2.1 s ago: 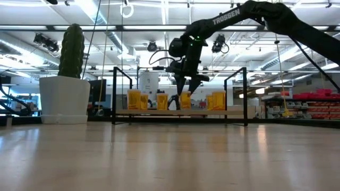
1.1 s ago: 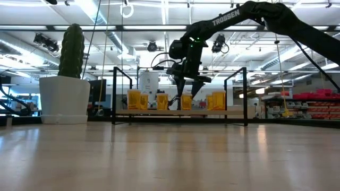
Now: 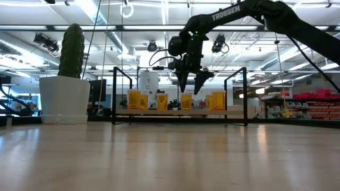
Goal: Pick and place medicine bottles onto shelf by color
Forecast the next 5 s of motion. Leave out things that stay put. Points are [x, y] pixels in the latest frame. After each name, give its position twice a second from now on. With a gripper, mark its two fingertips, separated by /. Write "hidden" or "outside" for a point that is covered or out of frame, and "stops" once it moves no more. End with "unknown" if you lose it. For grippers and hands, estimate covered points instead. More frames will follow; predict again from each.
robot's left gripper: [52, 3]/outside [52, 3]/outside [53, 3]/outside outside outside outside outside outside stops
robot's right gripper: [182, 92]/[195, 94] [184, 83]/[197, 88] [180, 53]/[195, 62] [200, 3]/[230, 20] outside outside outside outside outside outside outside

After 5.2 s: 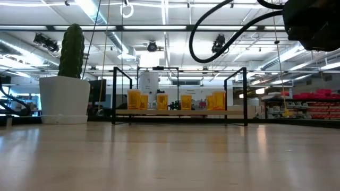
amber pill bottle: hidden hidden hidden [198, 73] [185, 76] [190, 87] [194, 94] stops
robot's right gripper: outside outside [286, 80]/[319, 86] [188, 65]/[204, 72] [177, 70]/[187, 75] [187, 85]/[196, 86] [188, 89]/[197, 90] [189, 92]/[199, 94] stops

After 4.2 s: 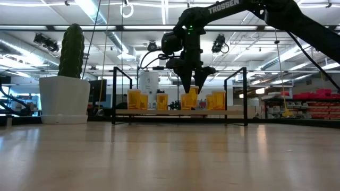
robot's right gripper: [187, 93]/[197, 94] [187, 93]/[197, 94] [187, 93]/[198, 94] [189, 93]/[199, 94] [186, 93]/[197, 94] [185, 93]/[196, 94] [188, 100]/[199, 100] [188, 100]/[199, 101] [186, 100]/[197, 101] [185, 100]/[195, 101] [186, 93]/[196, 94]

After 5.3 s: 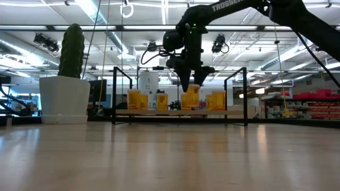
robot's right gripper: [185, 92]/[195, 93] [183, 94]/[194, 94] [183, 98]/[194, 98] [182, 98]/[195, 98] [177, 92]/[191, 94] [184, 75]/[198, 78] [180, 47]/[199, 54] [288, 26]/[308, 33] outside outside outside

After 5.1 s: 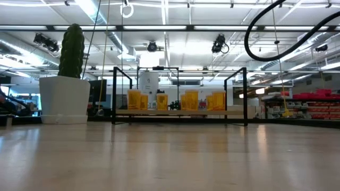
amber pill bottle: hidden hidden hidden hidden hidden hidden [199, 104] [162, 104] [165, 110] [167, 112] [168, 114]
robot's right gripper: outside outside outside outside outside [260, 94]/[278, 102] [193, 88]/[208, 97] [152, 91]/[167, 97] [162, 102]/[177, 106] [162, 102]/[177, 106] [158, 101]/[177, 106]

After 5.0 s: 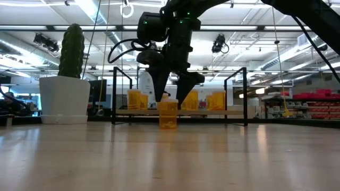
amber pill bottle: [168, 114] [168, 114] [168, 114] [168, 114] [168, 114] [168, 114] [168, 114] [168, 114] [166, 113] [164, 108] [163, 102]
robot's left gripper: outside outside [124, 18]/outside [158, 70]/[160, 60] [166, 87]/[170, 84] [165, 103]/[170, 101] [164, 112]/[169, 112] [167, 111]/[172, 110] [167, 111]/[171, 110] [166, 94]/[171, 92] [159, 92]/[164, 90]
robot's right gripper: [158, 101]/[177, 106] [164, 75]/[182, 83] [186, 8]/[198, 23] outside outside outside outside outside outside outside outside

